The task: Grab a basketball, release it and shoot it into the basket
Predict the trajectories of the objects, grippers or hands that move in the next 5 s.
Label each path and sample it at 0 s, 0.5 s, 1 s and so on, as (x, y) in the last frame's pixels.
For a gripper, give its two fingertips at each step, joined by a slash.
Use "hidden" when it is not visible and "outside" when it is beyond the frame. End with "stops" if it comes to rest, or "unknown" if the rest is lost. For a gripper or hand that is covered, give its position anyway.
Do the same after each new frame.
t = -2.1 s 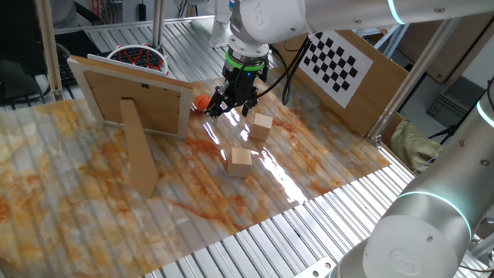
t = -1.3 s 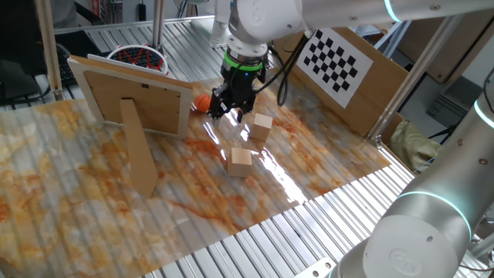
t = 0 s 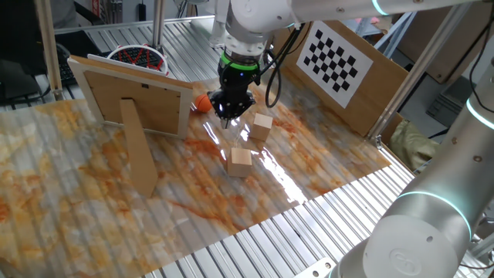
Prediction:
gripper: (223, 127)/(223, 127) (223, 125)/(223, 125) (220, 121)/(220, 121) (216, 121)/(216, 121) (211, 114)/(211, 114) (209, 108)/(209, 108) stops

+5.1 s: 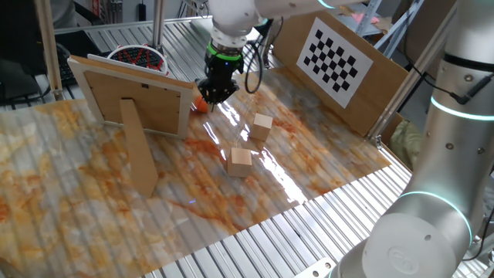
gripper: (209, 110)/(209, 110) (208, 108)/(208, 108) (206, 102)/(206, 102) (201, 97)/(203, 97) (192, 92)/(205, 93) (186, 92)/(209, 92) (189, 94)/(211, 93) (190, 98)/(212, 97) (190, 100)/(211, 100) (192, 102)/(210, 101) (194, 102)/(208, 101)

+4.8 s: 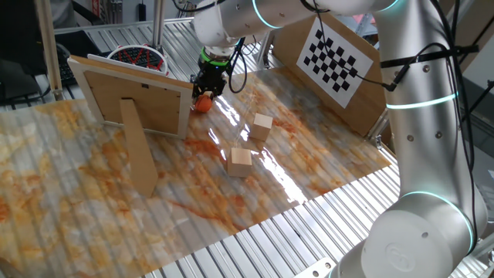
small orange basketball: (203, 103) (203, 99) (202, 91) (200, 80) (197, 71) (193, 53) (194, 53) (192, 50) (194, 53) (193, 51) (187, 49)
gripper: (193, 102)/(209, 101) (194, 101)/(208, 100) (193, 93)/(208, 93) (191, 82)/(206, 82) (187, 69)/(204, 69) (184, 54)/(202, 55) (183, 51)/(201, 53) (182, 50)/(201, 51) (183, 52)/(202, 53) (183, 51)/(201, 51) (175, 47)/(194, 49)

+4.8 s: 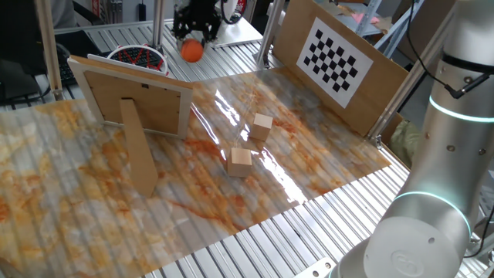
small orange basketball: (191, 51) (180, 46) (161, 48) (146, 52) (141, 56) (155, 55) (168, 55) (151, 54) (134, 54) stops
gripper: (178, 49)/(197, 50) (165, 45)/(185, 47) (145, 46)/(166, 49) (136, 51)/(157, 54) (130, 56)/(151, 58) (127, 56)/(148, 59) (122, 54)/(156, 58) (126, 46)/(167, 50) (140, 42)/(181, 43) (149, 39)/(189, 39) (156, 45)/(189, 45)

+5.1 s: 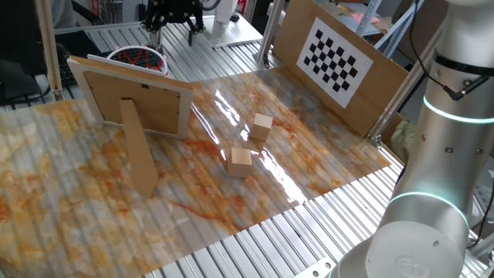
gripper: (156, 45)/(188, 45) (156, 47)/(188, 46) (168, 55)/(199, 53) (166, 53)/(196, 49) (172, 57)/(194, 54) (178, 56)/(185, 55) (182, 57)/(182, 57) (182, 56)/(182, 56) (182, 57)/(182, 57) (188, 54)/(188, 54) (220, 57)/(220, 57)

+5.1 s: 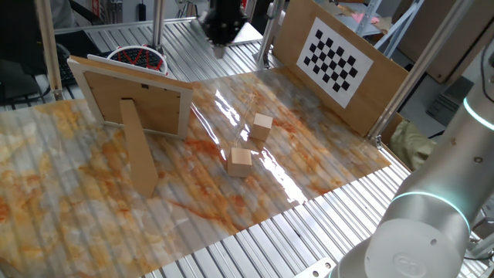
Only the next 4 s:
gripper: (217, 57)/(217, 57) (232, 59)/(232, 59) (239, 67)/(239, 67) (240, 76)/(240, 76) (236, 78)/(242, 77) (233, 78)/(246, 77) (228, 81)/(246, 80) (227, 83)/(245, 82) (232, 87)/(240, 85)

